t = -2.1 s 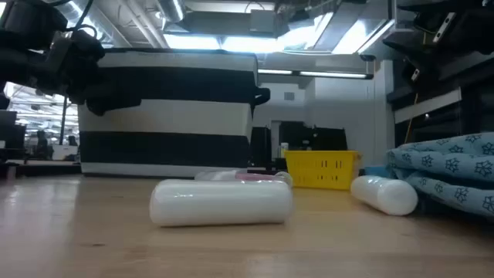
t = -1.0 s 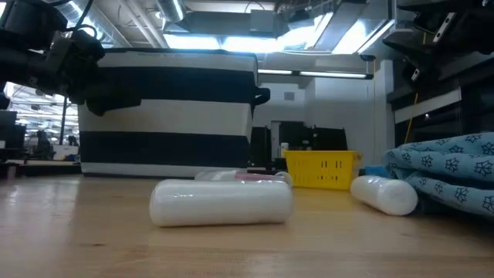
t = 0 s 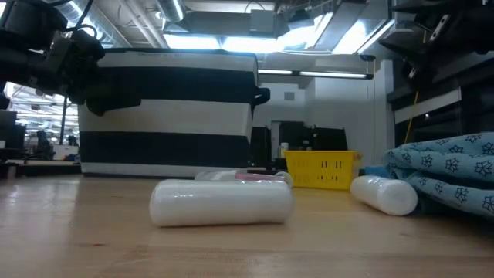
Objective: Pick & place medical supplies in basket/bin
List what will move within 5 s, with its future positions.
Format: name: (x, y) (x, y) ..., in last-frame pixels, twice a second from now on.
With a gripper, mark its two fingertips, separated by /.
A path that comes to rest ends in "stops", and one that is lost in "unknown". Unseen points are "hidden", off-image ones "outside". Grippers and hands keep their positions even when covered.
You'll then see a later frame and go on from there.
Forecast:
white wrapped gauze roll: (227, 183) (227, 183) (227, 183) (227, 183) (227, 183) (227, 183) (227, 183) (227, 183) (227, 183) (227, 183) (209, 161)
left gripper: (140, 102)/(133, 83) (140, 102)/(133, 83) (144, 79)/(139, 63) (145, 55)/(140, 37) (143, 40)/(135, 17) (142, 28)/(128, 3) (141, 22)/(121, 1) (170, 49)/(165, 16) (188, 103)/(198, 83) (201, 161)/(226, 161) (191, 149)/(213, 146)
right gripper: (394, 9)/(381, 42) (376, 26)/(371, 55) (370, 38)/(370, 65) (369, 42)/(371, 68) (369, 43)/(371, 69) (368, 43)/(370, 70) (368, 43)/(370, 70) (367, 46)/(370, 73) (368, 49)/(371, 76) (370, 51)/(371, 78) (367, 54)/(370, 79)

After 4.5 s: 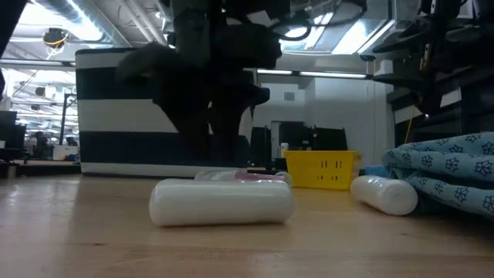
white wrapped gauze roll: (227, 183) (209, 161) (191, 139) (179, 80) hidden hidden hidden hidden hidden hidden hidden
left gripper: (201, 161)/(226, 161) (191, 149)/(213, 146) (180, 137)/(201, 131) (177, 85)/(184, 75) outside outside outside outside outside (133, 20)/(116, 4) (172, 52)/(165, 36)
right gripper: (370, 51)/(371, 78) (367, 54)/(370, 79) (363, 56)/(368, 81) (361, 58)/(367, 82) (362, 59)/(367, 83) stops

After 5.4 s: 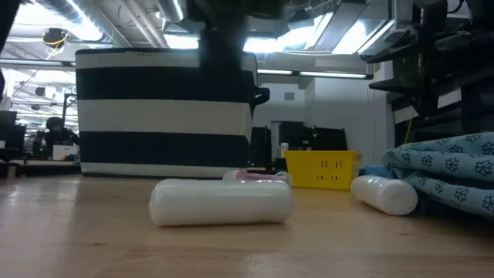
white wrapped gauze roll: (222, 203) (222, 203) (215, 202) (180, 194) (160, 190) hidden hidden hidden hidden hidden hidden
left gripper: (225, 94)/(232, 79) (236, 141)/(251, 127) (239, 182)/(260, 171) (214, 196)/(229, 197) (199, 205)/(210, 213) outside outside outside outside outside outside
right gripper: (364, 62)/(368, 86) (370, 64)/(372, 89) (376, 66)/(374, 91) (375, 67)/(374, 92) (373, 68)/(373, 93) (370, 71)/(373, 95) (367, 73)/(372, 97) (365, 76)/(371, 101) (364, 80)/(371, 105) stops

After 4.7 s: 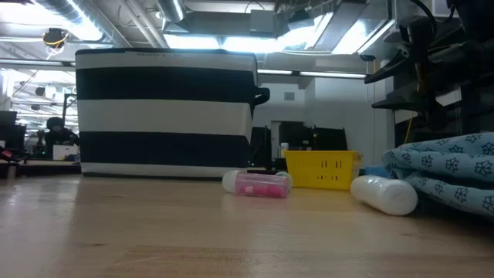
white wrapped gauze roll: (384, 195) (384, 195) (384, 195) (384, 195) (383, 195) (373, 194) (340, 193) (299, 190) (299, 190) (302, 177) (307, 162)
folded blue patterned cloth: (446, 175) (446, 175) (446, 175) (446, 175) (445, 176) (439, 178) (432, 181) stops
left gripper: outside (216, 59)/(233, 37) (264, 94)/(285, 75) (328, 136)/(360, 121) (344, 171)/(380, 155) (327, 193)/(363, 178) (317, 183)/(353, 170) (327, 162)/(359, 151) (303, 154)/(338, 145) (299, 154)/(334, 151) (297, 155)/(331, 159)

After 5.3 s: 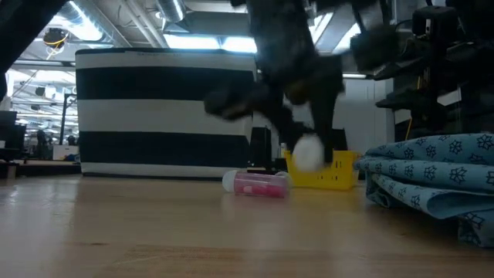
left gripper: (296, 156)/(329, 163) outside outside outside outside outside outside outside outside (42, 28)/(36, 9) (195, 62)/(199, 43)
right gripper: (371, 77)/(374, 104) (369, 79)/(374, 105) (367, 80)/(373, 107) (366, 82)/(372, 108) (365, 85)/(372, 109) (364, 89)/(372, 113) stops

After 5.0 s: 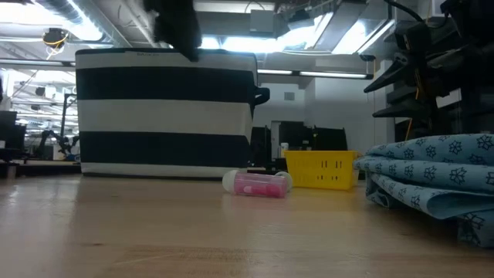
pink vial with white cap: (255, 185) (255, 185) (255, 185) (255, 185) (255, 185) (255, 185) (289, 138) (315, 102) (321, 92) (322, 95) (319, 106)
left gripper: (195, 62)/(199, 43) (246, 112)/(252, 106) (249, 148)/(254, 146) (247, 165)/(252, 164) (245, 178)/(250, 178) (239, 187)/(243, 190) (267, 143)/(280, 146) (293, 107)/(311, 107) (304, 101)/(319, 97) (308, 104)/(321, 100) (306, 114)/(320, 111)
right gripper: (364, 91)/(372, 115) (364, 91)/(372, 115) (364, 91)/(372, 115) (364, 91)/(372, 115) (364, 91)/(372, 115) (364, 91)/(371, 114) (360, 62)/(364, 89) outside outside outside outside

